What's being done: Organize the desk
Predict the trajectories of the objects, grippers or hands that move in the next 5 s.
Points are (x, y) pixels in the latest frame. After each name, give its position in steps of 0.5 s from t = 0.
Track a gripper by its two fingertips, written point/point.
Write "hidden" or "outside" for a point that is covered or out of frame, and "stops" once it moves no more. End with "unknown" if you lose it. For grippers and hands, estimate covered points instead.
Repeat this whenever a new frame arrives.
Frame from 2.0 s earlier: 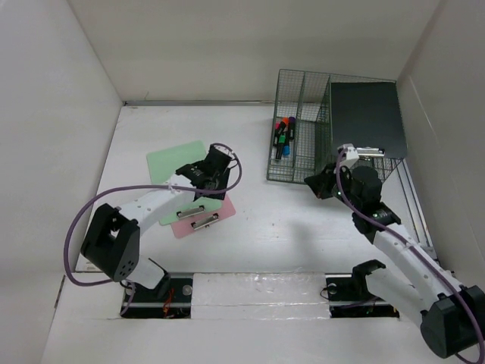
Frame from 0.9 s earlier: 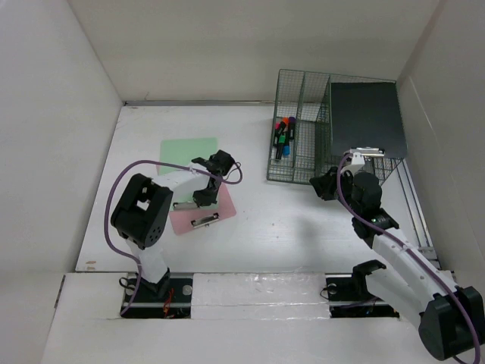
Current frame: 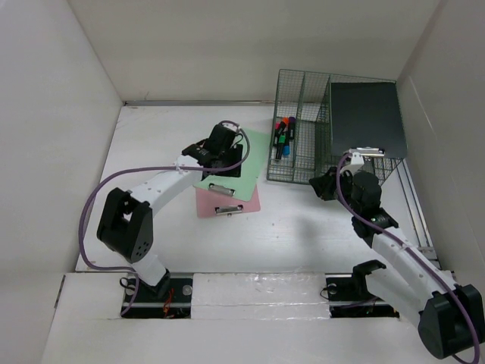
robot's left gripper: (227, 171)/(239, 173) (223, 176)/(229, 178) (221, 178)/(231, 183) (220, 183)/(229, 188) (225, 183)/(226, 183) (225, 184)/(226, 184) (223, 190)/(224, 190) (213, 149)/(219, 149) (195, 145)/(205, 144) (187, 144)/(197, 141) (181, 156)/(192, 149)
robot's right gripper: (309, 179)/(312, 179) (308, 179)/(310, 179) (307, 180)/(307, 179) (307, 179)/(308, 178) (309, 178)/(309, 177) (308, 178)/(310, 178) (284, 189)/(286, 188) (259, 192)/(259, 192) (223, 179)/(229, 174) (222, 191)/(225, 187) (223, 190)/(223, 190)

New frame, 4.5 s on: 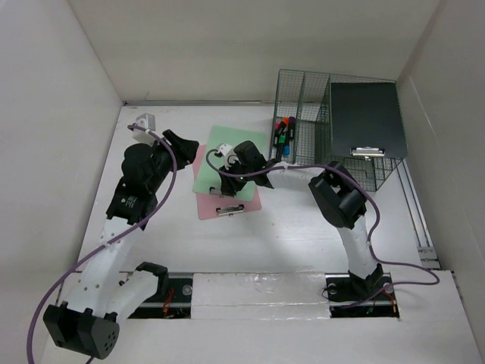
green clipboard: (231, 162) (232, 162) (230, 161) (227, 162) (228, 170) (228, 171) (226, 172) (232, 177) (237, 180) stops
robot's left gripper: (188, 145)/(197, 142) (181, 158)/(191, 151) (184, 186)/(194, 176) (193, 187)/(201, 178) (194, 187)/(201, 178) (200, 180)/(201, 179) (198, 178)/(198, 178) (207, 190)/(208, 190) (211, 191)/(211, 191) stops
robot's right gripper: (222, 191)/(225, 187) (223, 190)/(223, 190) (220, 179)/(220, 179) (221, 181)/(221, 181) (223, 193)/(223, 193) (224, 196)/(224, 194) (224, 190)/(237, 173) (245, 214)/(262, 210) (251, 210)/(265, 213) (250, 214)/(260, 220) (244, 210)/(250, 217)

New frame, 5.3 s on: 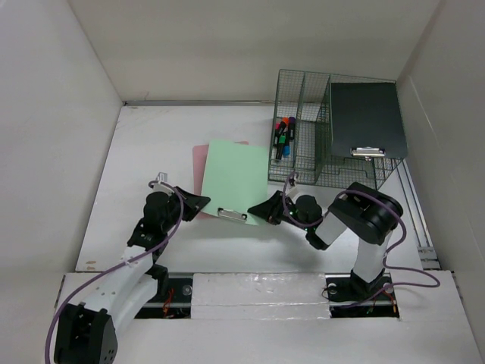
green clipboard: (235, 182) (224, 150) (225, 123) (279, 117) (332, 111) (374, 105) (381, 105) (371, 110) (368, 114) (366, 118) (366, 118)
robot's left gripper: (208, 198)/(209, 198) (197, 198)/(207, 191) (183, 162)/(198, 158) (188, 158)/(204, 159) (204, 166)/(221, 171) (210, 176)/(226, 185) (210, 178)/(226, 189) (211, 179)/(226, 189) (213, 179)/(229, 189) (214, 179)/(230, 188) (217, 179)/(232, 186)
robot's right gripper: (248, 210)/(249, 211) (242, 200)/(242, 200) (250, 164)/(250, 164) (328, 129)/(328, 129) (363, 134)/(363, 134) (376, 148)/(376, 148) (388, 150)/(388, 150) (386, 140)/(386, 140) (388, 130)/(389, 131) (388, 123)/(406, 132) (412, 107)/(415, 108)

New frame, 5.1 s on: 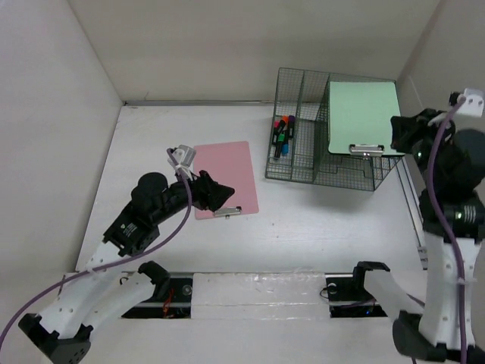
pink clipboard: (225, 180) (225, 180) (225, 180) (224, 178) (204, 187) (206, 192) (221, 193) (221, 197) (219, 188) (225, 171) (289, 141)
robot's left gripper: (220, 183)/(234, 189) (228, 197)/(241, 202) (223, 201)/(235, 207) (224, 204)/(229, 207) (230, 201)/(232, 202) (234, 203)/(235, 203) (245, 202)/(246, 203) (249, 207)/(250, 208) (249, 206)/(250, 207) (177, 162)/(206, 166) (170, 164)/(200, 162)
robot's right gripper: (395, 115)/(395, 115) (309, 161)/(309, 161) (298, 167)/(304, 163) (306, 164)/(312, 161) (307, 165)/(312, 161) (287, 175)/(301, 168) (268, 196)/(285, 193) (252, 199)/(267, 199) (250, 198)/(251, 198) (240, 176)/(242, 176) (337, 110)/(338, 111)

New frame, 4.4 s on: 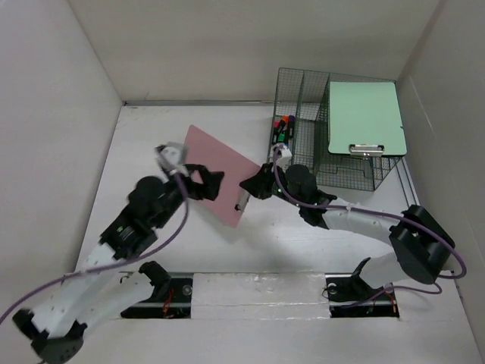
pink clipboard: (217, 175) (281, 145) (345, 115) (372, 106) (370, 113) (370, 112) (374, 111) (370, 112) stops
robot's left gripper: (197, 165)/(223, 172) (165, 163)/(194, 160) (180, 166)/(209, 168) (182, 167)/(211, 170) (185, 167)/(213, 171) stops
robot's right gripper: (241, 182)/(242, 182) (315, 114)/(316, 114) (392, 123)/(392, 124) (384, 133)/(385, 134) (383, 136)/(384, 138) (384, 135)/(385, 136) (390, 135)/(390, 136) (380, 134)/(381, 135) (377, 128)/(383, 139) (380, 122)/(399, 138) (377, 124)/(402, 137)

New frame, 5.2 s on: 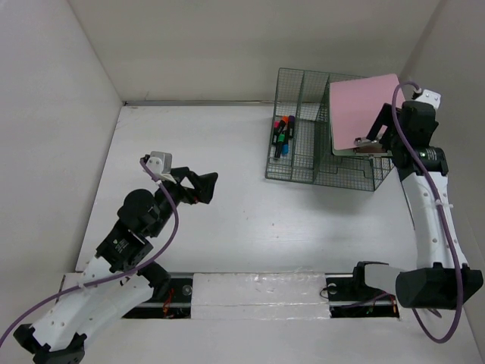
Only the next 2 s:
robot's left gripper: (189, 167)/(217, 173) (191, 167)/(219, 173) (188, 166)/(217, 170) (157, 165)/(185, 167) (160, 164)/(189, 166)
robot's right gripper: (378, 130)/(406, 141) (388, 129)/(420, 139) (365, 109)/(365, 109) (278, 193)/(279, 178) (261, 223)/(261, 202)

